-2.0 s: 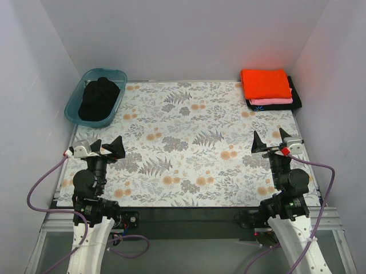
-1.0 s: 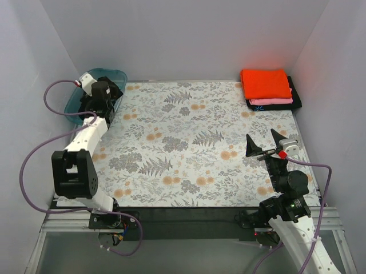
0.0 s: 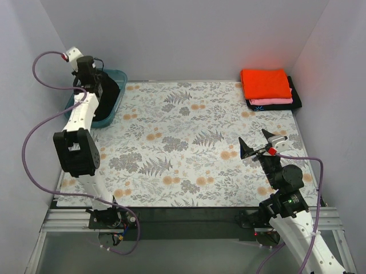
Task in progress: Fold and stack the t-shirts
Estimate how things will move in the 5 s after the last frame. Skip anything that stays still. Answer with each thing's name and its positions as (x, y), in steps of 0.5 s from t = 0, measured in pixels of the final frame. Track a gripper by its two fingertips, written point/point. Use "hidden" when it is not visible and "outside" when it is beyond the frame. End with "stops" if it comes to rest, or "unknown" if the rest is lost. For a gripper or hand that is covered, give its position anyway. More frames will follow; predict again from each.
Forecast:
black t-shirt with blue star logo: (100, 96) (120, 65) (179, 95) (173, 132) stops
robot's left gripper: (91, 74)/(91, 74) (125, 23)/(125, 23) (152, 47)/(153, 47) (125, 127)/(138, 121) (145, 145)/(157, 138) (162, 150)/(168, 143) (165, 145)/(169, 139) (168, 143)/(172, 137) (169, 141)/(170, 140) (160, 121)/(160, 121) (143, 126)/(143, 126)
robot's right gripper: (239, 137)/(261, 129) (239, 137)/(261, 129) (239, 137)/(261, 129) (227, 136)/(246, 128) (210, 136)/(225, 133) (216, 124)/(229, 125) (216, 129)/(228, 130) (215, 128)/(227, 129) (215, 127)/(227, 129) (216, 124)/(227, 127) (213, 118)/(222, 124)

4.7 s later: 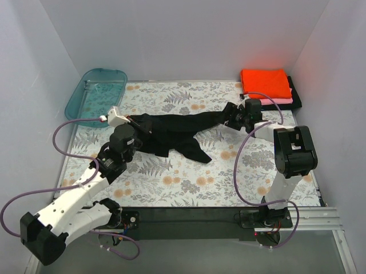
black t-shirt with blue star logo: (174, 134) (173, 133) (184, 104) (183, 68) (171, 88) (178, 135) (187, 159) (190, 159) (190, 158) (190, 160) (190, 162)
robot's left gripper: (151, 121)/(151, 121) (139, 127)/(139, 127) (124, 74)/(124, 74) (105, 13)/(105, 13) (65, 35)/(65, 35) (69, 31)/(69, 31) (138, 101)/(138, 101) (142, 101)/(142, 101) (138, 97)/(138, 97) (141, 123)/(141, 123) (141, 128)/(141, 128)
robot's right gripper: (214, 119)/(225, 123) (215, 119)/(219, 122) (228, 70)/(228, 70) (260, 15)/(260, 15) (286, 51)/(286, 51) (287, 55)/(287, 55) (243, 102)/(243, 102) (236, 106)/(236, 106) (239, 105)/(239, 105) (243, 109)/(243, 109) (246, 113)/(246, 113)

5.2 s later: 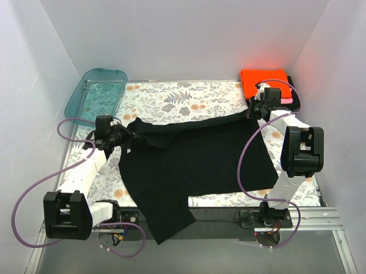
robot's left gripper: (143, 137)/(143, 137) (146, 156)/(146, 156) (138, 151)/(144, 139) (131, 141)/(141, 131) (130, 145)/(141, 136) (130, 145)/(142, 136) (130, 146)/(142, 137) (131, 147)/(143, 138) stops
robot's right gripper: (246, 114)/(246, 114) (246, 117)/(246, 117) (244, 118)/(255, 121) (250, 117)/(259, 123) (251, 120)/(256, 131) (254, 116)/(259, 125) (252, 119)/(258, 120) (249, 123)/(255, 122) (254, 121)/(254, 121) (257, 124)/(257, 124) (254, 133)/(263, 132)

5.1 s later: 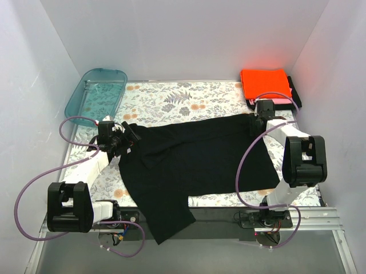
robot's left gripper: (128, 147)/(140, 138) (137, 153)/(149, 144) (144, 157)/(152, 150) (146, 152)/(146, 152) (144, 154)/(144, 154) (142, 154)/(142, 154) (141, 154)/(141, 154) (140, 154)/(140, 154) (136, 158)/(140, 154) (127, 143)/(137, 134) (130, 128)/(137, 122)
robot's right gripper: (254, 133)/(264, 132) (250, 123)/(260, 128) (252, 121)/(259, 129) (252, 122)/(257, 131) (252, 123)/(256, 132) (253, 121)/(255, 129) (255, 120)/(255, 120) (255, 124)/(255, 124) (254, 125)/(258, 131) (258, 116)/(266, 122) (245, 120)/(253, 125)

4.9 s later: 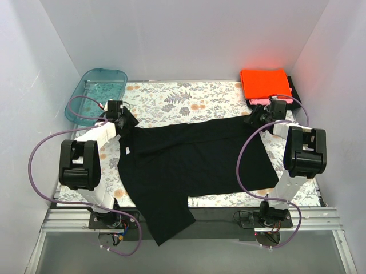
robot's left gripper: (130, 130)/(137, 124) (134, 129)/(137, 126) (127, 120)/(127, 120) (125, 125)/(126, 124) (123, 123)/(130, 115) (133, 142)/(142, 135) (132, 156)/(142, 149) (133, 157)/(143, 150) (135, 158)/(145, 151) (138, 160)/(147, 153) (140, 159)/(146, 155)
robot's right gripper: (245, 120)/(253, 124) (245, 120)/(253, 125) (249, 119)/(256, 124) (250, 119)/(257, 124) (250, 119)/(257, 124) (203, 125)/(211, 126) (173, 147)/(177, 147) (168, 146)/(172, 146) stops

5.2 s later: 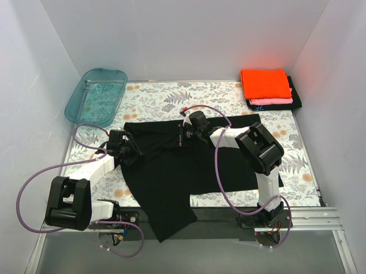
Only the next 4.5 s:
robot's left gripper: (142, 159)/(146, 155) (146, 156)/(146, 156) (147, 161)/(147, 161) (147, 162)/(147, 162) (147, 166)/(147, 166) (134, 161)/(143, 151) (129, 131)/(130, 129) (132, 129)/(133, 128) (133, 119)/(135, 118) (132, 111)/(143, 104)
robot's right gripper: (170, 146)/(170, 146) (176, 148)/(176, 148) (180, 148)/(180, 148) (182, 152)/(182, 152) (183, 154)/(183, 154) (188, 141)/(197, 141) (241, 116)/(247, 120) (250, 118)/(254, 123) (255, 118)/(260, 123) (253, 111)/(263, 117)

